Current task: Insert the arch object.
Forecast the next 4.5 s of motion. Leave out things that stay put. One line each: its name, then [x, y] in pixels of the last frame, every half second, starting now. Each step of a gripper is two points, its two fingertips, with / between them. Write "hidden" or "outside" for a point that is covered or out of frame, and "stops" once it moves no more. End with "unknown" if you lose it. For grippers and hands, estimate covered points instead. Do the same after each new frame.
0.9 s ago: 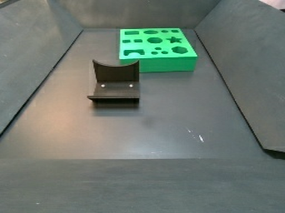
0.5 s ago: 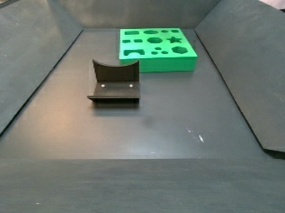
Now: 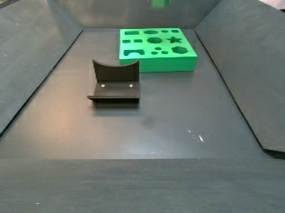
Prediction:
green arch peg: [161, 1] [159, 15] [156, 28] [152, 35] [145, 35] [139, 35] [131, 35] [126, 36] [128, 40] [131, 47]
robot gripper: outside outside [159, 24]/[152, 20] [153, 31]/[148, 27] [146, 32]/[142, 27] [139, 32]/[136, 27] [131, 32]/[130, 28] [126, 33]/[125, 28] [128, 37]/[128, 33] [131, 45]/[130, 40]

